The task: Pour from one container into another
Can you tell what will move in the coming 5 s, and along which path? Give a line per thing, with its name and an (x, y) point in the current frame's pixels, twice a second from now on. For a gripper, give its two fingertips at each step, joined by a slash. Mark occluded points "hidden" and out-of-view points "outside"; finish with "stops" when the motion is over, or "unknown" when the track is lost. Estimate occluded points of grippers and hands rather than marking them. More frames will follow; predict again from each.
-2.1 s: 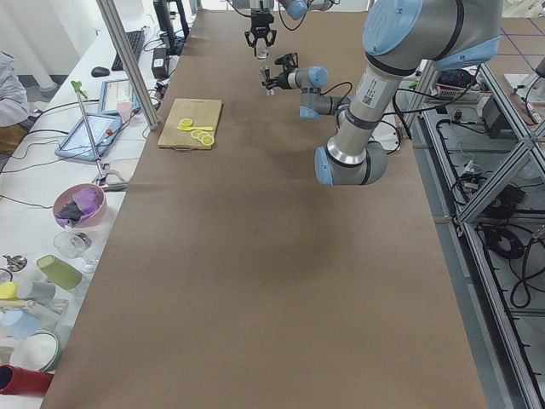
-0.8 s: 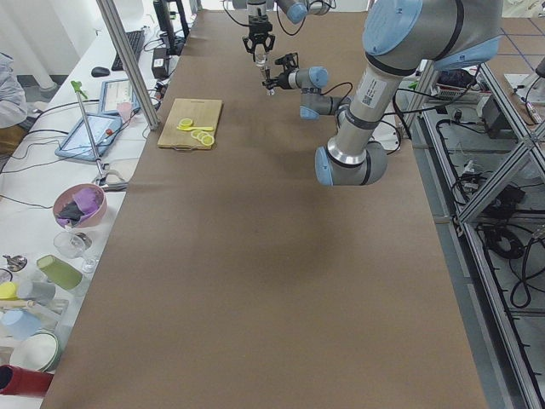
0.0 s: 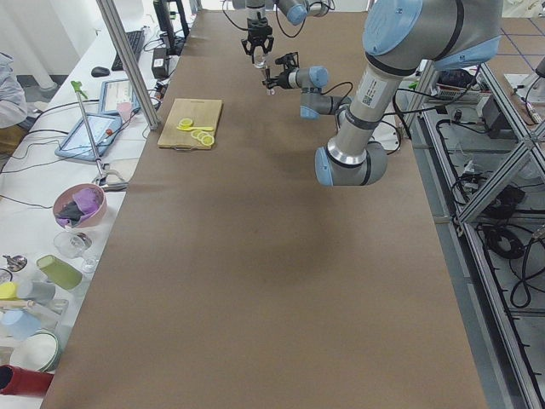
steel jigger: (268, 81) (271, 80) (271, 80) (271, 80) (271, 80) (271, 80) (271, 81) (271, 90) (269, 105) (263, 133) (258, 161)
small clear glass cup: (259, 60) (260, 59) (261, 58) (262, 58) (262, 54) (261, 44) (260, 36) (257, 33) (255, 32) (258, 36) (260, 39)
robot's left gripper: (264, 83)/(267, 82) (265, 83)/(268, 82) (266, 84)/(269, 82) (266, 83)/(269, 81) (266, 83)/(269, 81) (266, 82)/(269, 80) (266, 82)/(269, 81) (266, 88)/(269, 87) (264, 106)/(267, 105) (257, 133)/(260, 131) (250, 166)/(254, 164)
robot's right gripper: (265, 65)/(255, 67) (266, 64)/(256, 65) (266, 63)/(256, 65) (267, 63)/(257, 65) (270, 64)/(261, 66) (271, 56)/(261, 58) (267, 43)/(258, 45) (264, 38)/(255, 39) (261, 41)/(252, 41) (264, 45)/(255, 46) (266, 48)/(258, 48)

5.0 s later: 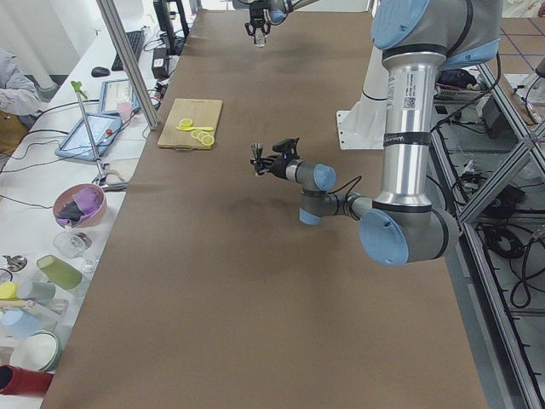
steel jigger: (258, 159) (254, 174) (250, 189) (246, 204) (250, 205) (253, 206) (256, 208) (257, 211) (258, 214) stops
small clear glass cup: (260, 38) (263, 43) (267, 48) (271, 53) (271, 56) (272, 59) (272, 61) stops
robot's left gripper: (251, 163)/(255, 161) (240, 193)/(244, 191) (239, 206)/(242, 204) (239, 208)/(241, 205) (246, 207)/(248, 203) (251, 212)/(253, 208) (252, 213)/(253, 209) (252, 218)/(253, 214) stops
robot's right gripper: (266, 47)/(258, 48) (269, 48)/(261, 49) (274, 52)/(266, 53) (277, 60)/(270, 62) (278, 65)/(271, 67) (279, 68)/(271, 70) (279, 68)/(272, 71) (279, 69)/(271, 71) (279, 68)/(271, 71) (281, 66)/(267, 70) (281, 66)/(267, 70)

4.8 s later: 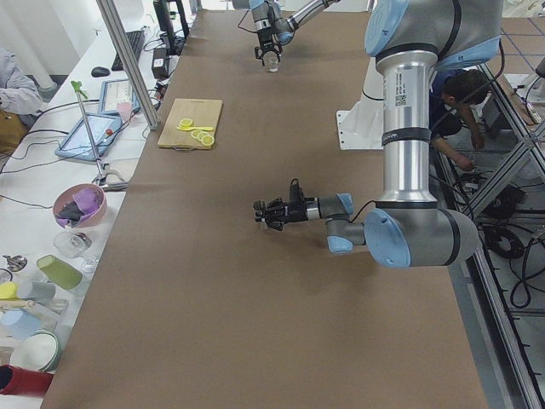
robot's left gripper: (255, 219)/(256, 215) (257, 219)/(257, 215) (259, 223)/(261, 207) (267, 220)/(269, 201) (273, 213)/(276, 194) (277, 197)/(284, 180) (273, 185)/(282, 167) (254, 203)/(260, 182) (247, 239)/(247, 215) (248, 278)/(253, 250) (256, 300)/(265, 269)
robot's right gripper: (281, 66)/(267, 70) (282, 65)/(268, 69) (284, 62)/(270, 67) (279, 56)/(265, 61) (268, 44)/(252, 48) (256, 32)/(239, 36) (249, 22)/(232, 26) (241, 17)/(227, 20) (240, 12)/(230, 15) (244, 14)/(236, 11) (249, 13)/(242, 6)

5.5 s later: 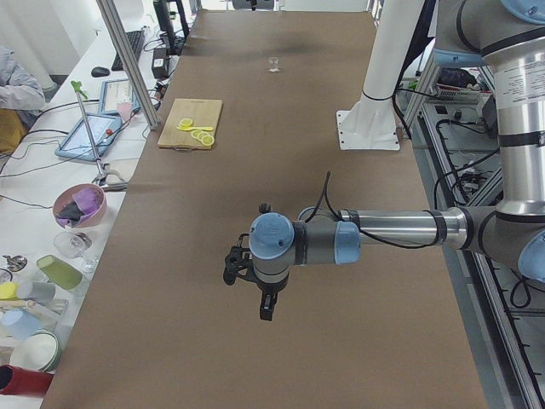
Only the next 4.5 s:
robot's left gripper: (269, 312)/(276, 280) (271, 316)/(277, 283) (274, 322)/(279, 288) (279, 328)/(282, 292) stops

